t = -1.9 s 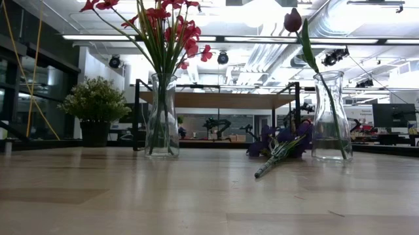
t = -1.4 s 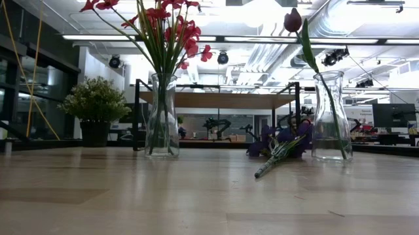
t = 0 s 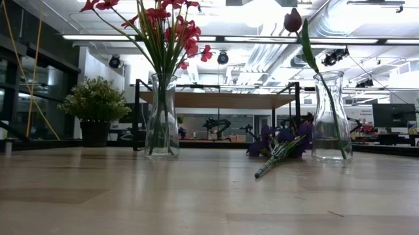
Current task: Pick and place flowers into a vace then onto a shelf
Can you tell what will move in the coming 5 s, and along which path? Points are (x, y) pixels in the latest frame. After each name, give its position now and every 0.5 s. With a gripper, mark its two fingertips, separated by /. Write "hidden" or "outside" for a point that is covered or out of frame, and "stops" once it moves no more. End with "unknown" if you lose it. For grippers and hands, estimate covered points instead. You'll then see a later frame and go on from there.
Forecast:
blue flower bunch: hidden hidden hidden (378, 14) (366, 16) (364, 15) (361, 15) (359, 14) (354, 14) (348, 16) (344, 17)
right gripper: outside outside outside outside outside (348, 1)/(352, 3) (355, 14)/(357, 17) (352, 10)/(356, 14) (345, 7)/(348, 11) (343, 15)/(345, 18) (339, 16)/(341, 20)

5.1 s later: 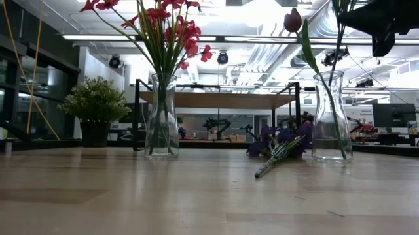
blue flower bunch: (342, 17) (339, 20) (341, 21) (341, 22) (339, 32) (338, 40) (337, 47) (338, 50) (341, 51) (343, 53) (345, 55)
right gripper: (338, 17)/(340, 20) (333, 22)/(335, 25) (336, 22)/(338, 25) (336, 23)/(338, 26) (340, 21)/(338, 31) (344, 23)/(339, 38) (348, 28)/(341, 42) (354, 28)/(344, 42) (370, 20)/(361, 46) (387, 12)/(378, 50) (402, 5)/(395, 54)

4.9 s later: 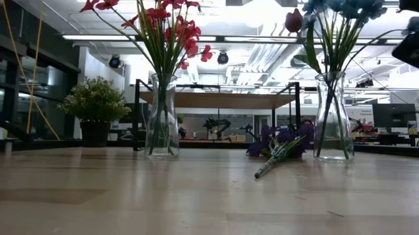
right gripper: (400, 5)/(392, 54) (411, 2)/(408, 54) outside outside outside outside outside outside outside outside outside

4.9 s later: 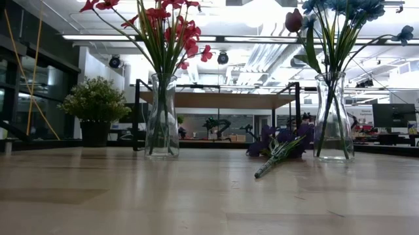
left gripper: outside outside outside outside outside (308, 105)/(346, 88) (305, 137)/(335, 130) (295, 153)/(321, 149) (291, 163)/(317, 158) (282, 161)/(306, 156) (270, 159)/(292, 156)

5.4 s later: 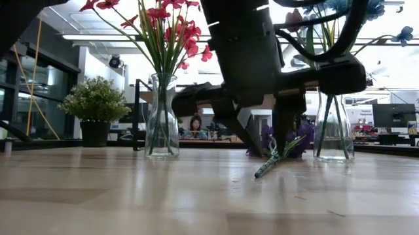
purple flower bunch: (280, 148) (281, 148) (281, 148) (277, 148) (276, 134) (273, 118) (268, 97) (275, 45) hidden hidden hidden
left gripper: (261, 157)/(281, 155) (268, 166)/(283, 165) (272, 168)/(281, 168) (271, 171)/(280, 170) (269, 142)/(279, 141) (264, 107)/(273, 103) (259, 100)/(264, 93) outside outside outside outside

